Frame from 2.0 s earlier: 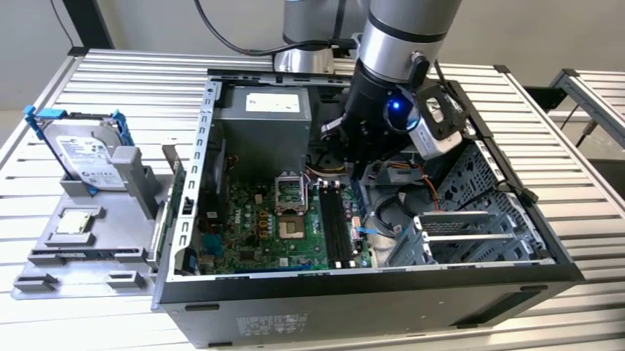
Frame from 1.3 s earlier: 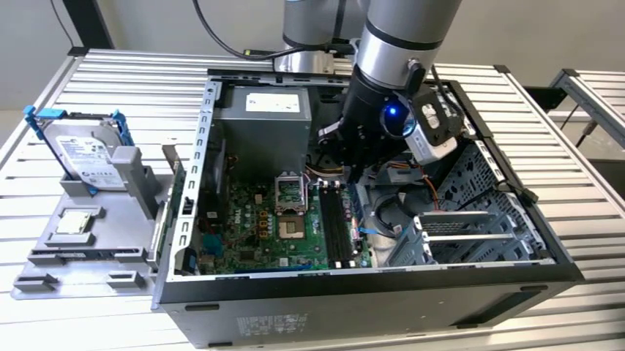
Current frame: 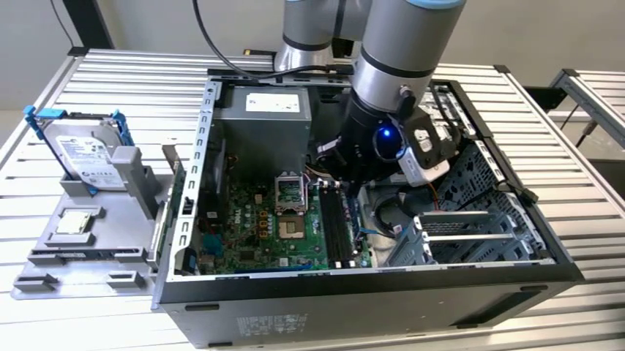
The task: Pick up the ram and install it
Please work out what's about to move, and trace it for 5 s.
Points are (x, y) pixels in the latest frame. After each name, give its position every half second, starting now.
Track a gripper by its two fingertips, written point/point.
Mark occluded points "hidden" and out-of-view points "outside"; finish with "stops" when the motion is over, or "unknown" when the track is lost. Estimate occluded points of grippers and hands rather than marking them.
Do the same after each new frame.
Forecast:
RAM stick: (353, 205) (353, 207) (349, 211) (349, 214) stops
black robot gripper: (350, 201)/(356, 201) (349, 203)/(355, 203) (345, 206)/(352, 206) (345, 209)/(352, 209) stops

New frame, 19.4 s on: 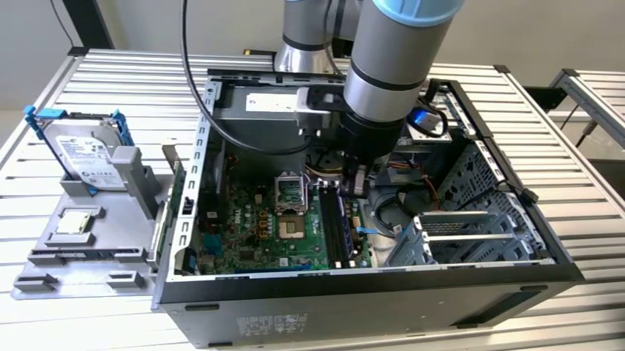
black robot gripper: (349, 207)/(351, 204) (349, 207)/(350, 204) (349, 207)/(350, 204) (350, 207)/(350, 204) (350, 209)/(350, 206) (350, 211)/(350, 208) (350, 213)/(350, 210) (350, 215)/(350, 212) (351, 217)/(351, 214) stops

